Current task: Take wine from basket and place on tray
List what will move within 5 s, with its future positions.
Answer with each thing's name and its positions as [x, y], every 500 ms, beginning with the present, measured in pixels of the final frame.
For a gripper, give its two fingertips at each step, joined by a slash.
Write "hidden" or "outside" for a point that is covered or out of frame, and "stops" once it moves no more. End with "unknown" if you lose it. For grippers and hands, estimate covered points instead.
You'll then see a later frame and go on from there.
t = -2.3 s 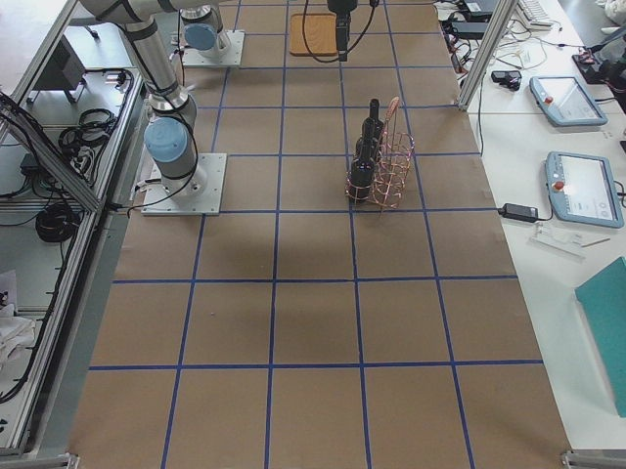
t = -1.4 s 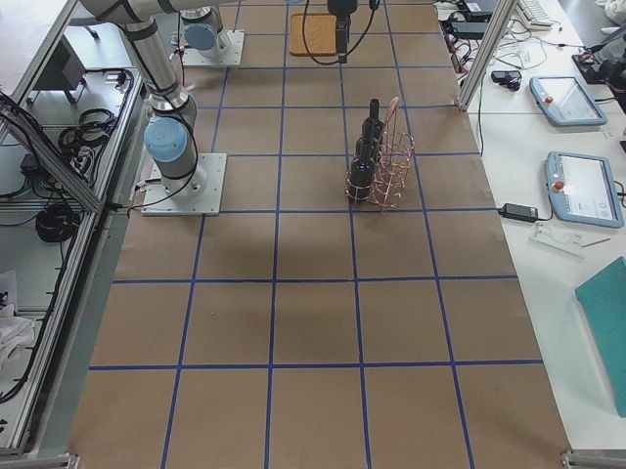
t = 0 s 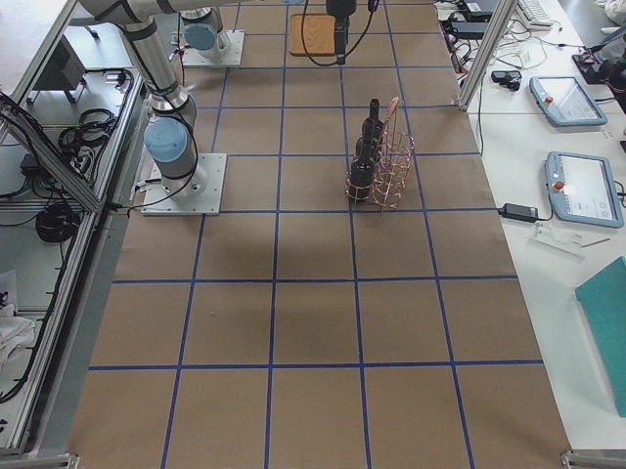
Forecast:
robot's right gripper: [344, 47]/[342, 65] [344, 48]/[342, 66] [345, 48]/[342, 66] [346, 50]/[343, 68] [350, 61]/[346, 79] [367, 93]/[363, 111] [374, 118]/[369, 136] [376, 125]/[371, 142] [373, 128]/[368, 144] [371, 131]/[368, 142] [373, 128]/[370, 136]

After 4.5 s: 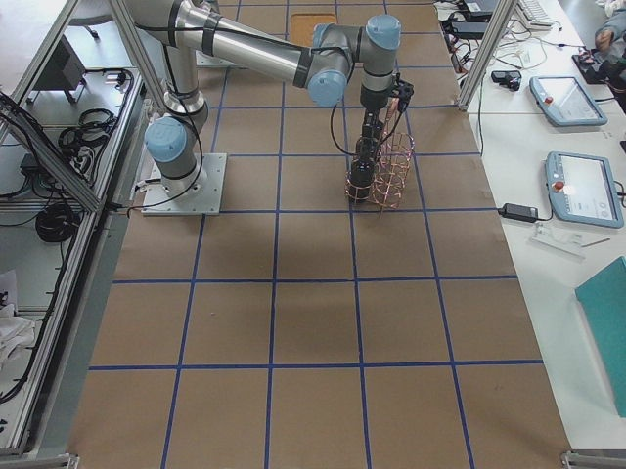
dark wine bottle: [366, 153] [367, 143] [367, 131] [354, 106] [341, 81] [329, 59] [325, 63] [321, 67] [320, 70] stops
robot's right gripper: [371, 131]/[368, 142] [373, 128]/[370, 136] [373, 102]/[370, 110] [357, 63]/[355, 70] [341, 39]/[338, 45] [332, 30]/[329, 35] [329, 35]/[326, 40] [323, 41]/[320, 46] [322, 44]/[318, 49] [324, 40]/[317, 50] [339, 35]/[333, 49]

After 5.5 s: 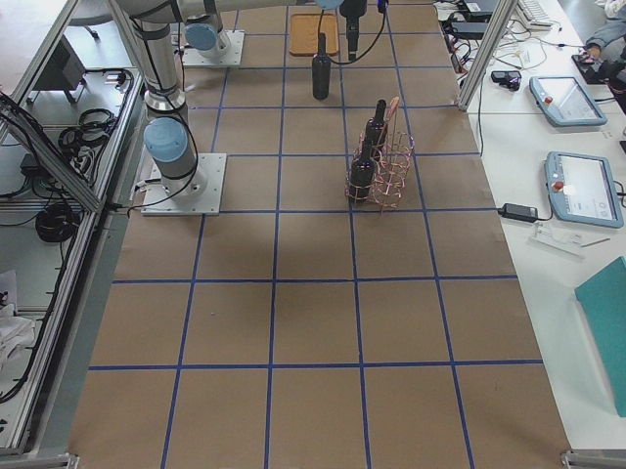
dark wine bottle: [321, 72] [321, 72] [321, 72] [321, 72] [321, 72] [321, 72] [322, 70] [329, 47] [328, 23] [324, 11] [320, 11]
robot's left gripper: outside [326, 1]/[322, 13] [326, 24]/[319, 37] [330, 36]/[323, 49] [329, 42]/[323, 54] [328, 45]/[323, 54] [326, 47]/[324, 52] [333, 28]/[331, 33] outside/[332, 2] outside outside
robot's right gripper: [353, 47]/[353, 64] [352, 53]/[354, 71] [348, 59]/[350, 78] stops

